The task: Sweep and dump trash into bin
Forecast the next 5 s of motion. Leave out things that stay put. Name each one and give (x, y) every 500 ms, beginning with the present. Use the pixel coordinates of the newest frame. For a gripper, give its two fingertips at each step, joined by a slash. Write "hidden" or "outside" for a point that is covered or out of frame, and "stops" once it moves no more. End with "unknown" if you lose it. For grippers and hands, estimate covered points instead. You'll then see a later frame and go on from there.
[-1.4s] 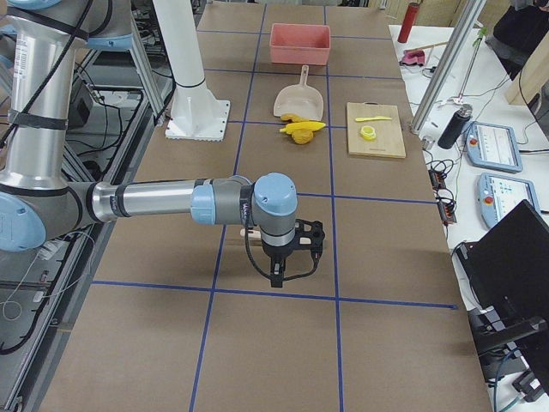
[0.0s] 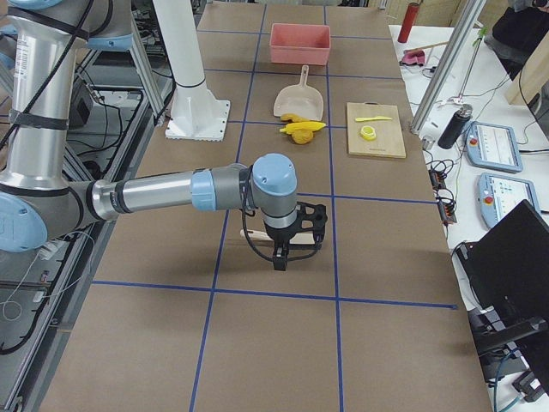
beige hand brush with black bristles: (285, 239) (285, 239) (285, 239) (285, 239) (285, 239) (285, 239) (287, 232) (290, 225) (294, 213) (302, 179) (301, 160)
robot's left gripper: outside outside outside (315, 11)/(304, 16) (315, 38)/(298, 40) (314, 53)/(296, 54) (308, 63)/(291, 63) (308, 67)/(291, 66) (312, 73)/(295, 72) (315, 77)/(298, 76) (315, 80)/(299, 79)
robot's right gripper: (288, 230)/(283, 260) (277, 209)/(275, 236) (269, 222)/(270, 248) (267, 219)/(267, 242) (262, 224)/(263, 246) (260, 227)/(260, 249) (260, 236)/(260, 244) (264, 224)/(264, 231) (278, 196)/(277, 202) (282, 173)/(283, 178) (285, 156)/(287, 160)

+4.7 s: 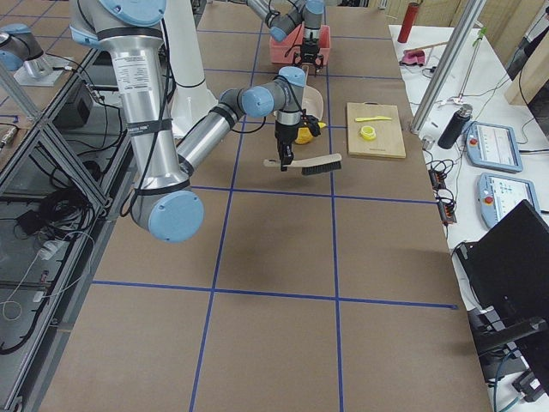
beige hand brush with black bristles: (306, 164) (297, 156) (287, 149) (289, 142) (291, 136) (290, 127) (289, 118) (289, 111) (291, 104) (293, 97) (296, 95)
yellow toy corn cob: (304, 127) (304, 127) (304, 127) (303, 123) (303, 119) (300, 113) (297, 106) (295, 104) stops
yellow-brown toy potato: (302, 136) (302, 136) (302, 135) (303, 131) (304, 127) (304, 119) (305, 111) (308, 107) (311, 106) (315, 105) (316, 105)
tan toy ginger root: hidden hidden (294, 118) (293, 117) (291, 115) (290, 110) (288, 105) stops
robot's right gripper: (282, 165)/(284, 169) (283, 151)/(285, 155) (267, 149)/(267, 152) (263, 144)/(264, 147) (271, 136)/(271, 139) (272, 124)/(272, 128) (269, 115)/(269, 119) (268, 106)/(267, 110) (269, 97)/(268, 102) (269, 93)/(269, 98) (269, 92)/(268, 96)

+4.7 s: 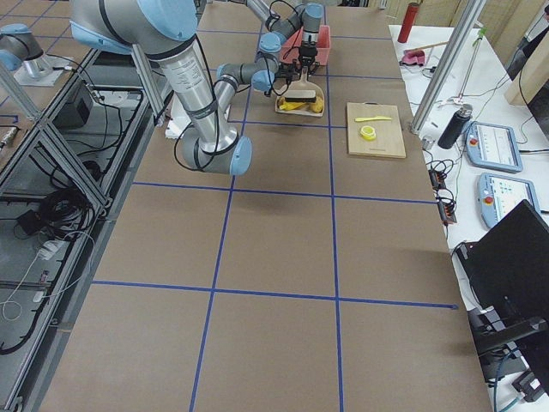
beige hand brush with black bristles: (294, 94) (297, 95) (300, 105) (300, 131) (301, 158) (300, 177) (297, 191) (295, 203) (294, 202) stops
beige dustpan: (300, 95) (300, 94) (302, 91) (310, 83) (319, 76) (320, 58) (317, 32) (313, 7) (308, 8) (302, 9) (298, 9)
yellow toy corn cob: (293, 105) (291, 104) (293, 101) (302, 91) (312, 82) (314, 63) (311, 36) (308, 11) (308, 15) (309, 18) (311, 27)
yellow-brown toy potato: (317, 105) (315, 105) (317, 102) (325, 91) (334, 80) (334, 60) (328, 32) (322, 5) (320, 12) (319, 18) (316, 28)
tan toy ginger root: (286, 102) (285, 102) (287, 98) (295, 90) (303, 81) (305, 62) (303, 35) (300, 9) (299, 14) (297, 19) (297, 28)
robot's left gripper: (306, 83)/(300, 82) (306, 83)/(300, 82) (306, 81)/(300, 80) (308, 78)/(302, 78) (317, 65)/(311, 66) (316, 35)/(310, 36) (300, 8)/(295, 9) (293, 3)/(289, 5) outside outside outside
robot's right gripper: (269, 92)/(269, 96) (269, 92)/(268, 97) (274, 95)/(273, 100) (283, 115)/(283, 120) (277, 162)/(277, 168) (269, 196)/(269, 202) (270, 204)/(270, 210) (272, 202)/(272, 208) (274, 197)/(274, 211) (278, 190)/(278, 210) (312, 180)/(313, 202)

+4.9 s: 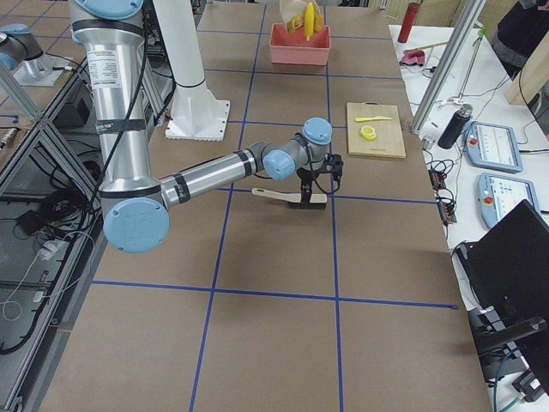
beige dustpan: (298, 9) (296, 9) (300, 11) (303, 24) (303, 49) (295, 67) (287, 86) (282, 98) (286, 99) stops
yellow toy corn cob: (309, 21) (319, 43) (320, 45) (320, 45) hidden hidden hidden (320, 45) stops
yellow-brown toy potato: (317, 23) (311, 41) (311, 43) (311, 43) hidden hidden hidden (311, 43) stops
tan toy ginger root: (296, 22) (301, 44) (301, 46) (301, 46) hidden hidden hidden hidden hidden hidden hidden
robot's left gripper: outside outside outside (299, 2)/(293, 3) (302, 37)/(296, 38) (300, 70)/(294, 70) (291, 83)/(285, 82) (289, 84)/(283, 83) (293, 85)/(287, 84) stops
robot's right gripper: (302, 181)/(302, 202) (330, 191)/(333, 216) (318, 232)/(323, 259) (312, 248)/(315, 276) (316, 248)/(320, 276) (316, 247)/(321, 275) (316, 247)/(320, 275) (316, 246)/(320, 274) (315, 245)/(320, 274) (314, 243)/(319, 271) (311, 242)/(316, 271)

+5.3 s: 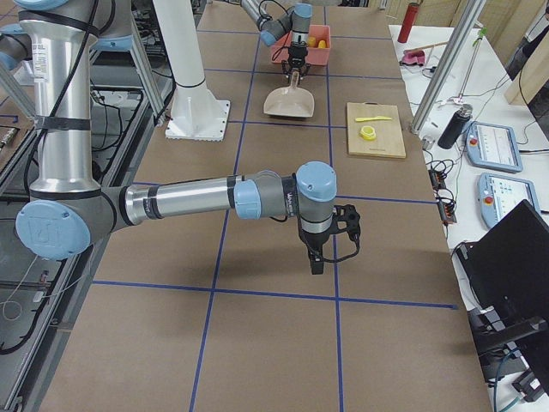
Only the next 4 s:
robot's left gripper: (299, 86)/(290, 85) (310, 76)/(293, 74) (330, 48)/(313, 50) (331, 15)/(321, 21) outside/(314, 4) outside/(312, 3) outside/(311, 2) outside/(303, 2) outside/(302, 2)
robot's right gripper: (311, 241)/(315, 270) (311, 242)/(315, 271) (311, 241)/(315, 270) (310, 243)/(314, 271) (308, 246)/(311, 275) (310, 244)/(314, 273) (311, 244)/(313, 274) (309, 248)/(309, 279) (301, 255)/(299, 287)

